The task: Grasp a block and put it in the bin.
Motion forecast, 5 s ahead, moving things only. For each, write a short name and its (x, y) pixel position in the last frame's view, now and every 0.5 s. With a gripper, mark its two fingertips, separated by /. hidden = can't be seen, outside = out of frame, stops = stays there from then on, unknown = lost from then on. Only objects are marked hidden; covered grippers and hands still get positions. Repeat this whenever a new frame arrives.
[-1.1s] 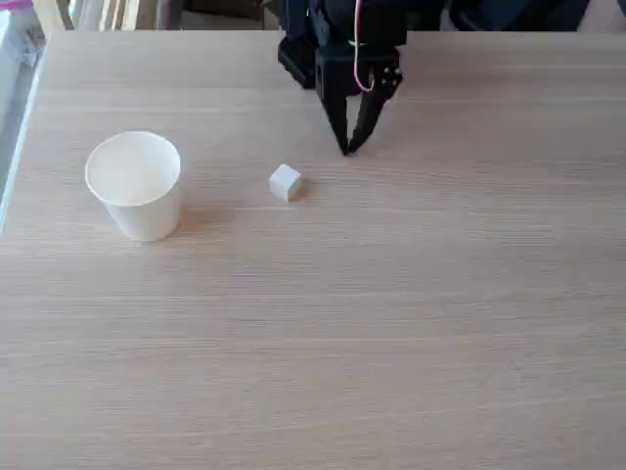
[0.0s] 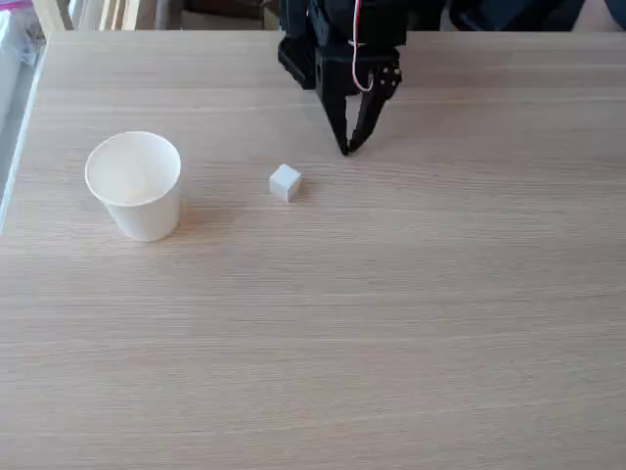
gripper: (347, 152)/(347, 152) (346, 150)/(346, 150) (342, 162)/(342, 162) (302, 159)/(302, 159) (286, 164)/(287, 164) (275, 173)/(304, 187) (276, 171)/(313, 186) (272, 177)/(309, 192) (274, 177)/(309, 192) (272, 178)/(293, 186) (267, 184)/(286, 189)

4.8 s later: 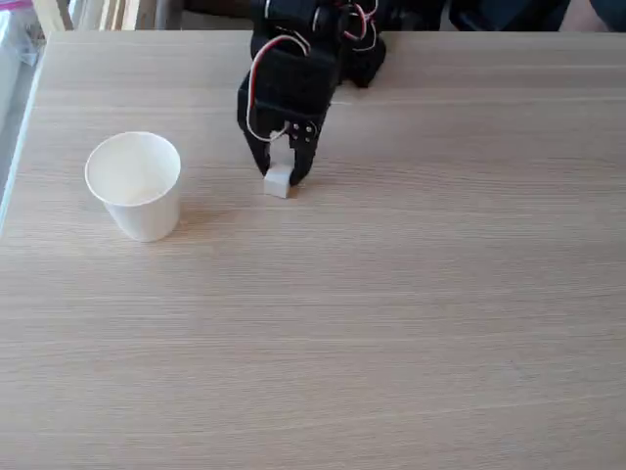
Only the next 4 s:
small white cube: (279, 180) (277, 189) (151, 201) (108, 175) (132, 186) (141, 189) (150, 191) (155, 192) (155, 192)
gripper: (271, 179)/(289, 185) (267, 191)/(287, 196) (149, 201)/(169, 212) (111, 166)/(126, 178) (119, 167)/(149, 188) (124, 174)/(127, 175) (306, 174)/(306, 174) (345, 159)/(345, 159) (349, 153)/(349, 153)

